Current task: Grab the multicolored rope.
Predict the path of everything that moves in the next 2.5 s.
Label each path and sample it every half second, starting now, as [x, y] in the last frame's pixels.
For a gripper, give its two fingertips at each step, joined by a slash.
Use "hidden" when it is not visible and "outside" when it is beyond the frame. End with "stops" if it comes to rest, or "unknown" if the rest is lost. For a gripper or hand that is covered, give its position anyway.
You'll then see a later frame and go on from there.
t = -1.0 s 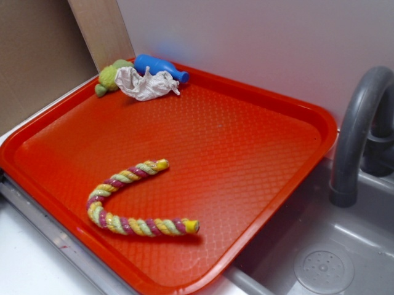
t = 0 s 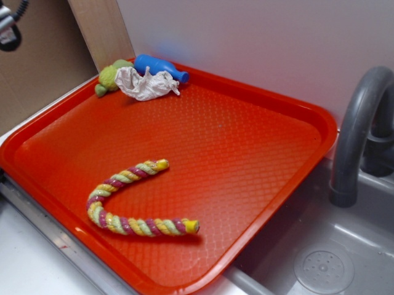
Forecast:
multicolored twisted rope: [132, 205] [132, 205] [132, 205] [132, 205] [132, 205] [114, 180]
robot's right gripper: outside/[4, 39] [51, 83]/[71, 99] [107, 140]/[122, 161] [125, 171]/[136, 200] [125, 179]/[134, 198] [107, 147]/[114, 159]

